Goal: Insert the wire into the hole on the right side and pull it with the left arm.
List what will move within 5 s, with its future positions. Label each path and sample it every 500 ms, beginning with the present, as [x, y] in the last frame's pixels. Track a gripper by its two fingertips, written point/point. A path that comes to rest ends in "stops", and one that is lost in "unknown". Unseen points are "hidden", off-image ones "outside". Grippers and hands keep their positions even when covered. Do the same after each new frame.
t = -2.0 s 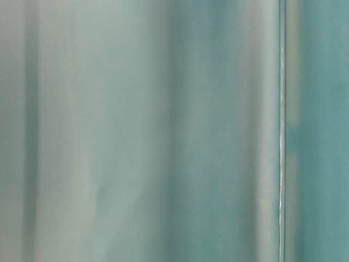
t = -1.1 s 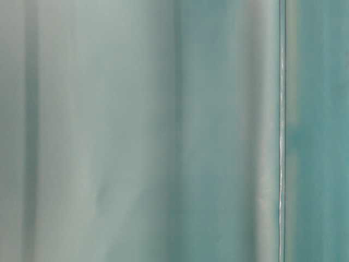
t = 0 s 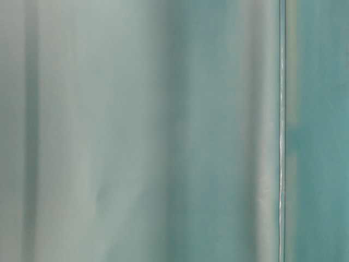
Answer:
thin white wire: hidden hidden hidden hidden hidden hidden hidden hidden [293, 61] [279, 56] [290, 49]
right gripper: outside [329, 23]/[348, 3] outside outside outside outside outside outside [288, 71]/[293, 67] [273, 66]/[279, 60] [284, 48]/[291, 42]
left gripper: outside [308, 259]/[333, 261] [310, 255]/[335, 261] [310, 255]/[335, 261] [310, 255]/[335, 261] [310, 255]/[335, 261] [310, 255]/[335, 261] [310, 255]/[335, 261] [310, 255]/[335, 261] [306, 251]/[332, 261] [295, 227]/[320, 251]

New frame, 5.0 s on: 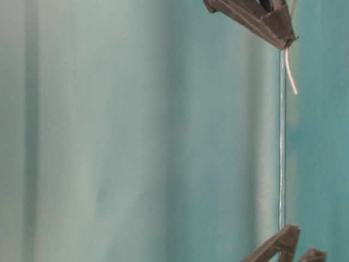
thin white wire: [290, 49] [299, 50] hidden hidden hidden hidden hidden hidden hidden hidden hidden
right gripper: [285, 47]/[292, 41] [294, 41]/[302, 35] outside outside outside outside outside outside outside outside outside
left gripper: [294, 227]/[320, 251] [328, 214]/[348, 242] outside outside outside outside outside outside outside outside outside

